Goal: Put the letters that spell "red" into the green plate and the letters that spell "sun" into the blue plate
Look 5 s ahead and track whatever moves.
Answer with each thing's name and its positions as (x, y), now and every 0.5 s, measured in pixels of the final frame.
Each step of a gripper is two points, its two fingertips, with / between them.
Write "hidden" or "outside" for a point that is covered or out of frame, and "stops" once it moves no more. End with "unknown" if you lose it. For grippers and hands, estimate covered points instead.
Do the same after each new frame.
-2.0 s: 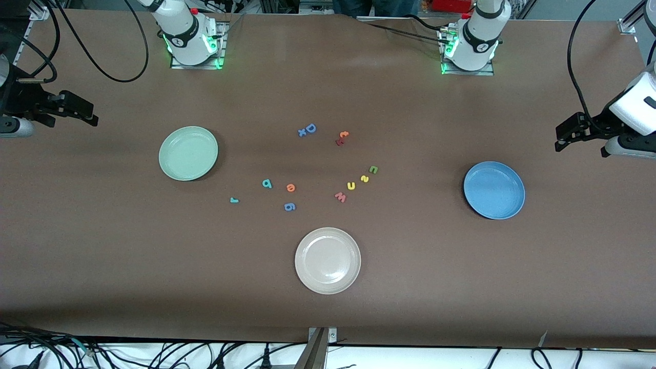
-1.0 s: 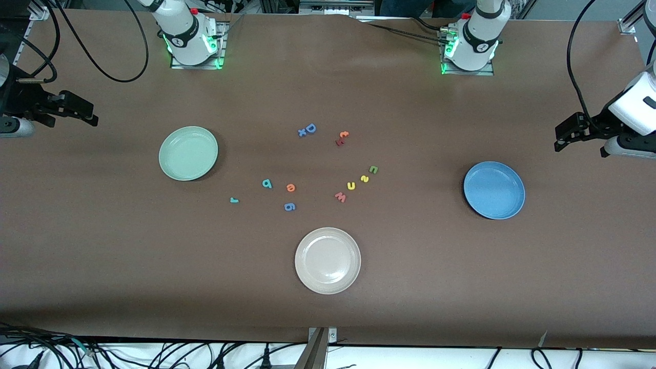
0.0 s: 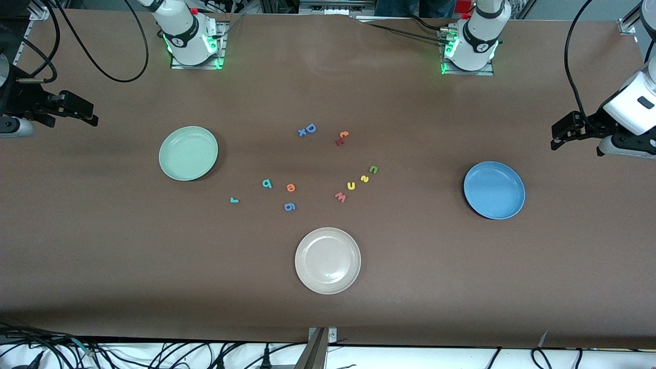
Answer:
robot's left gripper: (553, 146)/(596, 151) (528, 143)/(568, 150) (493, 140)/(530, 149) (439, 153)/(469, 165) (400, 162)/(425, 176) (379, 161)/(399, 175) (367, 156)/(386, 166) (370, 162)/(388, 171) (367, 162)/(384, 171) stops
robot's right gripper: (56, 124)/(95, 123) (61, 125)/(100, 124) (82, 134)/(119, 132) (123, 159)/(157, 155) (177, 194)/(205, 192) (207, 201)/(230, 203) (221, 197)/(241, 200) (224, 198)/(240, 201) (226, 200)/(237, 202) (227, 202)/(235, 203) (202, 200)/(211, 201)

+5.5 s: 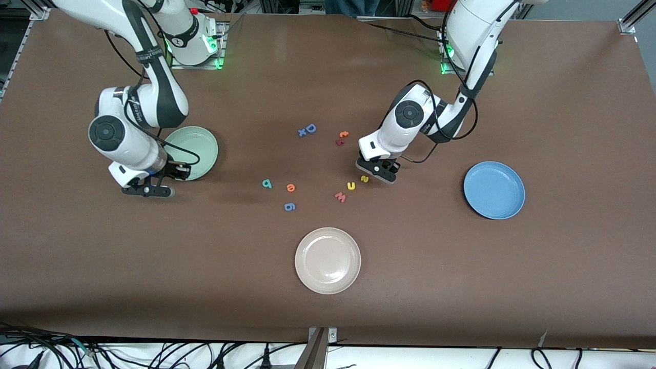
robot's left gripper: (369, 167)/(376, 170) (384, 181)/(392, 185) (444, 199)/(451, 204) (483, 199)/(490, 205) (486, 193)/(497, 203) (440, 190)/(461, 210) (386, 178)/(409, 193) (365, 179)/(389, 190) (356, 173)/(378, 180) (359, 174)/(376, 180) (361, 175)/(374, 180)
robot's right gripper: (174, 177)/(183, 178) (162, 160)/(170, 161) (166, 159)/(175, 160) (156, 164)/(179, 166) (166, 168)/(191, 171) (195, 166)/(220, 172) (218, 168)/(241, 176) stops

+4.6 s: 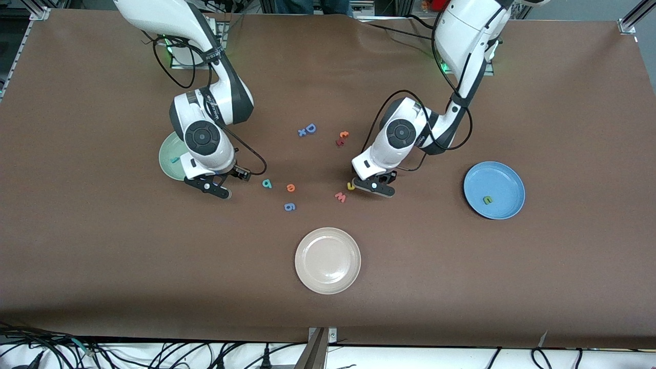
robot's left gripper: (359, 175)/(375, 180) (362, 176)/(374, 180) (364, 177)/(372, 180) (408, 195)/(416, 199) (484, 207)/(491, 214) (494, 193)/(500, 200) (494, 189)/(500, 196) (486, 186)/(504, 205) (426, 181)/(448, 199) (380, 174)/(405, 178) (354, 173)/(379, 172)
robot's right gripper: (218, 168)/(240, 177) (221, 169)/(242, 180) (243, 172)/(260, 187) (258, 177)/(272, 192) (263, 178)/(274, 189) (266, 181)/(273, 188) (249, 183)/(257, 189) (202, 170)/(211, 175) (194, 153)/(204, 158) (186, 149)/(207, 160) (196, 156)/(218, 165)

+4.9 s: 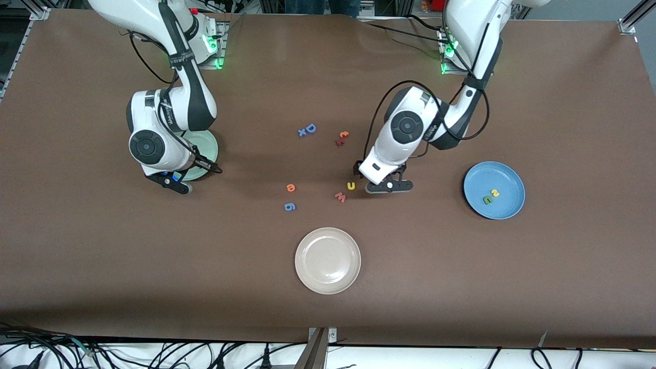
orange letter e: (291, 188) (291, 188) (291, 188) (291, 188) (291, 188) hidden hidden hidden hidden hidden (178, 149)
robot's left gripper: (361, 174)/(386, 173) (344, 174)/(369, 173) (345, 176)/(369, 176) (345, 183)/(369, 183) (344, 184)/(368, 184) (344, 184)/(364, 184) (348, 185)/(357, 186) (378, 201)/(387, 204) (459, 203)/(467, 209) (478, 177)/(486, 182) (474, 174)/(482, 178)
robot's right gripper: (188, 154)/(210, 164) (227, 160)/(249, 165) (258, 172)/(276, 174) (274, 186)/(292, 187) (281, 190)/(299, 190) (287, 190)/(298, 190) (280, 191)/(288, 191) (213, 190)/(222, 191) (182, 162)/(190, 164) (166, 145)/(187, 148) (146, 158)/(177, 161)

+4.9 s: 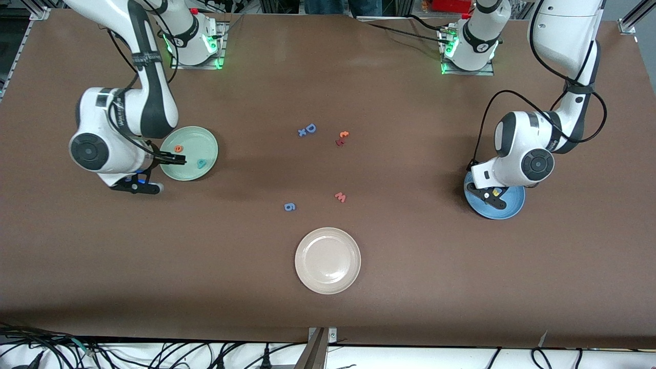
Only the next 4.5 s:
robot's left gripper: (474, 173)/(482, 178) (472, 179)/(490, 190) (502, 169)/(533, 186) (531, 135)/(567, 153) (521, 134)/(558, 150) (520, 140)/(558, 147) (524, 143)/(563, 147) (533, 134)/(573, 137) (546, 127)/(587, 131) (546, 128)/(587, 131)
robot's right gripper: (149, 155)/(178, 159) (123, 167)/(158, 168) (83, 160)/(122, 159) (62, 149)/(102, 149) (37, 131)/(80, 130) (32, 121)/(74, 121) (32, 125)/(73, 126) stops

